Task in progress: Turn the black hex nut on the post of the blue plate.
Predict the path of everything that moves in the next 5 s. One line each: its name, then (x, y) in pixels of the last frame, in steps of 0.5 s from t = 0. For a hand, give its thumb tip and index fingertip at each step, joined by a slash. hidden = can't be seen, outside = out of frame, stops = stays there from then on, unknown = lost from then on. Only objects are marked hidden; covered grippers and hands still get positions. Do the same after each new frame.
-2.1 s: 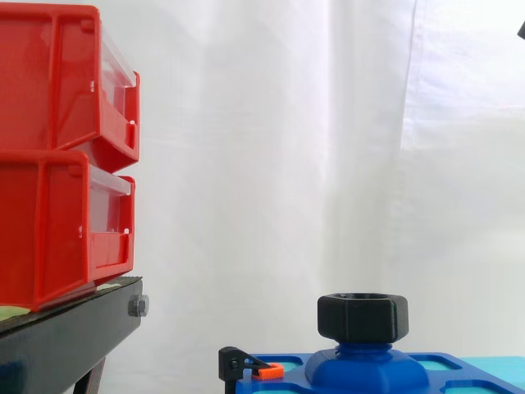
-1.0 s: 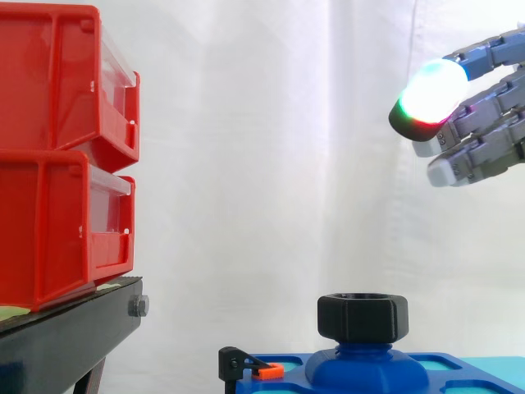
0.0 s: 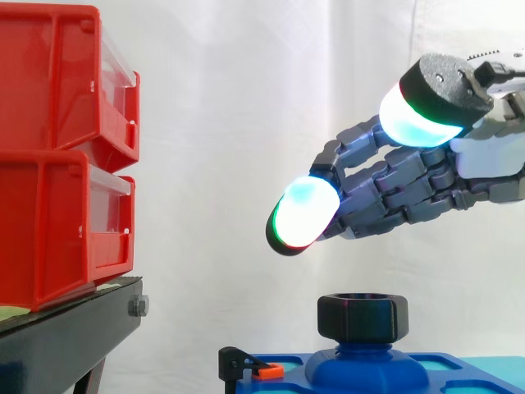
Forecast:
five-fingered robot hand: (402, 123)/(284, 245) (375, 175)/(262, 291) (365, 211)/(259, 328) (370, 224)/(268, 339) (376, 234)/(277, 342) (379, 242)/(285, 341) (384, 243)/(297, 332) (379, 219)/(303, 303) (362, 193)/(282, 285) (348, 213)/(262, 316) (351, 213)/(260, 324)

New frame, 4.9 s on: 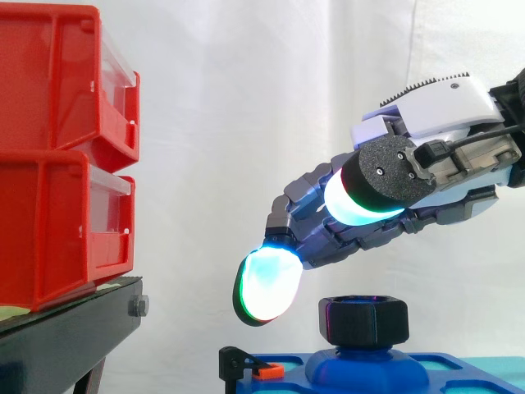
five-fingered robot hand: (346, 207)/(255, 318) (372, 239)/(280, 350) (391, 258)/(299, 369) (389, 249)/(294, 358) (387, 241)/(289, 346) (385, 233)/(285, 334) (386, 232)/(291, 326) (383, 213)/(294, 302) (358, 164)/(260, 265) (370, 195)/(261, 308) (382, 219)/(272, 333)

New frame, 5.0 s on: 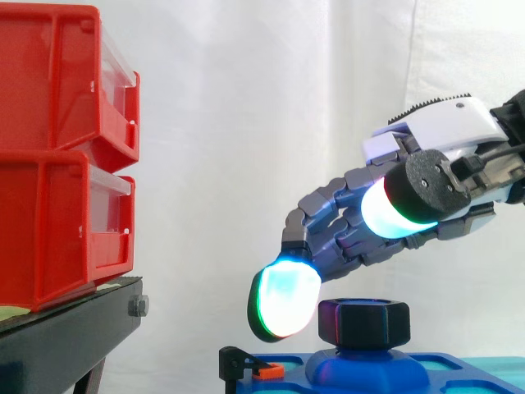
five-fingered robot hand: (382, 219)/(272, 333) (386, 236)/(279, 341) (391, 239)/(289, 336) (397, 239)/(300, 327) (393, 224)/(296, 308) (375, 194)/(268, 287) (371, 190)/(257, 301) (381, 212)/(272, 334) (392, 235)/(288, 351) (395, 240)/(290, 344) (394, 234)/(294, 332)

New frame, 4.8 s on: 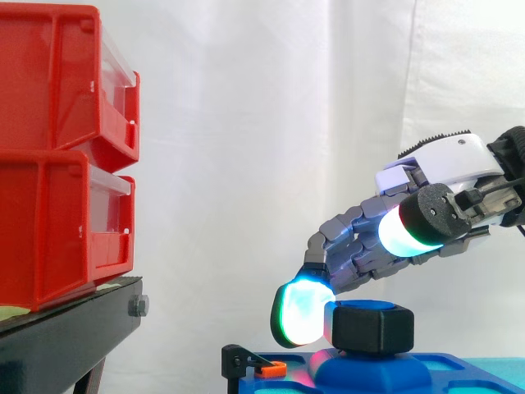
five-fingered robot hand: (396, 240)/(293, 340) (391, 223)/(296, 321) (371, 183)/(271, 288) (369, 178)/(258, 301) (380, 201)/(271, 324) (389, 218)/(281, 328) (396, 232)/(292, 331) (394, 225)/(300, 325) (375, 196)/(283, 304) (364, 193)/(270, 313) (378, 219)/(282, 342)

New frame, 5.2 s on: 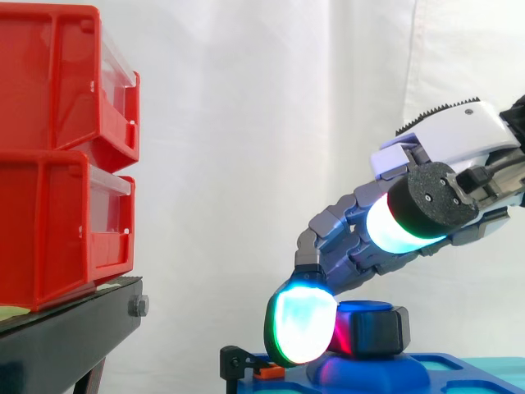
five-fingered robot hand: (388, 235)/(291, 358) (389, 241)/(294, 360) (390, 236)/(296, 348) (391, 231)/(299, 336) (389, 222)/(297, 323) (375, 195)/(277, 305) (374, 204)/(272, 319) (381, 222)/(277, 336) (387, 232)/(281, 338) (393, 241)/(285, 341) (397, 242)/(293, 338)

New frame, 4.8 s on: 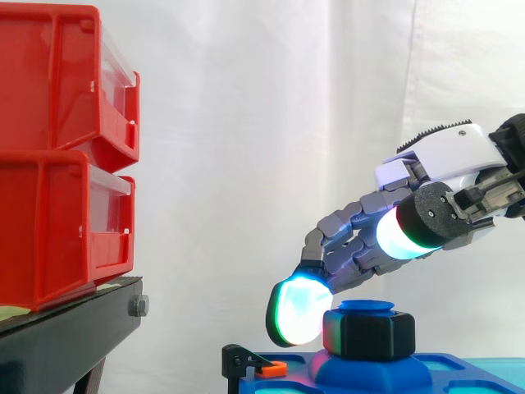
five-fingered robot hand: (396, 243)/(289, 338) (397, 241)/(301, 338) (399, 240)/(309, 336) (396, 226)/(305, 321) (378, 177)/(278, 280) (395, 212)/(269, 306) (435, 279)/(281, 336) (451, 339)/(285, 355) (455, 373)/(283, 356) (450, 377)/(285, 355) (447, 377)/(287, 354)

